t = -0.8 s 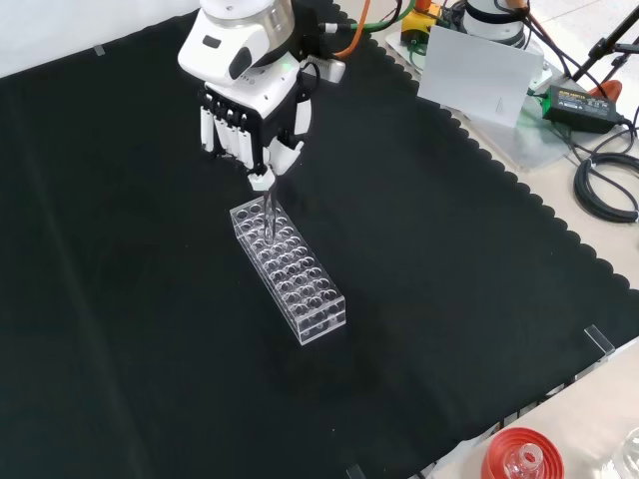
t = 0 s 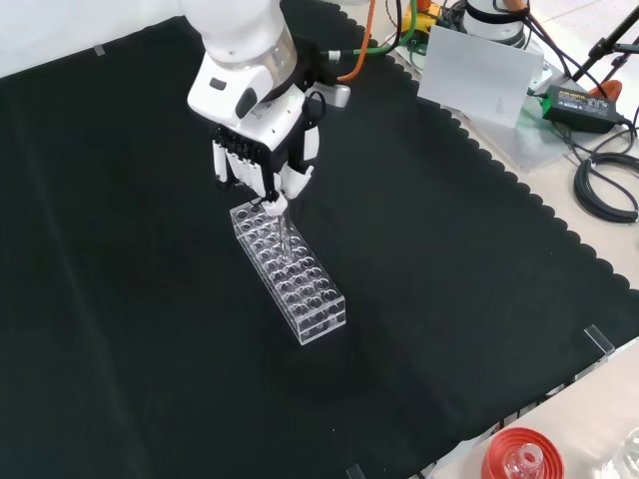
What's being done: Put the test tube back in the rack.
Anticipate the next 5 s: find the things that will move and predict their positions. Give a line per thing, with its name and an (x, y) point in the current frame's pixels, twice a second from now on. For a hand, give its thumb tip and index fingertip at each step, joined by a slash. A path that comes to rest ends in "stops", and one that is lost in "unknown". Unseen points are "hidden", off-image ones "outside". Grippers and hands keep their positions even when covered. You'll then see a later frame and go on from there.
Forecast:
clear glass test tube: (283, 221) (284, 231) (286, 241) (281, 239) (280, 242) (281, 245) (282, 249) (283, 254) (283, 260) (283, 266) (284, 270)
white five-fingered robot hand: (287, 194)/(277, 209) (288, 206)/(279, 222) (290, 218)/(282, 235) (285, 220)/(276, 237) (284, 223)/(276, 238) (286, 227)/(278, 243) (287, 230)/(279, 247) (288, 235)/(280, 251) (288, 240)/(280, 256) (288, 245)/(280, 262) (288, 249)/(280, 266)

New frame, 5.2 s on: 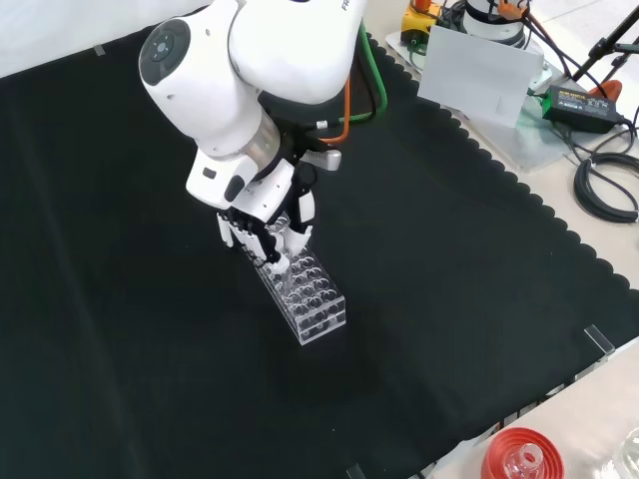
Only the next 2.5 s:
clear glass test tube: (284, 270) (286, 275) (287, 279) (287, 286) stops
white five-fingered robot hand: (289, 249)/(281, 266) (292, 254)/(283, 270) (293, 257)/(285, 274) (309, 256)/(282, 280) (311, 251)/(276, 279) (302, 235)/(263, 263)

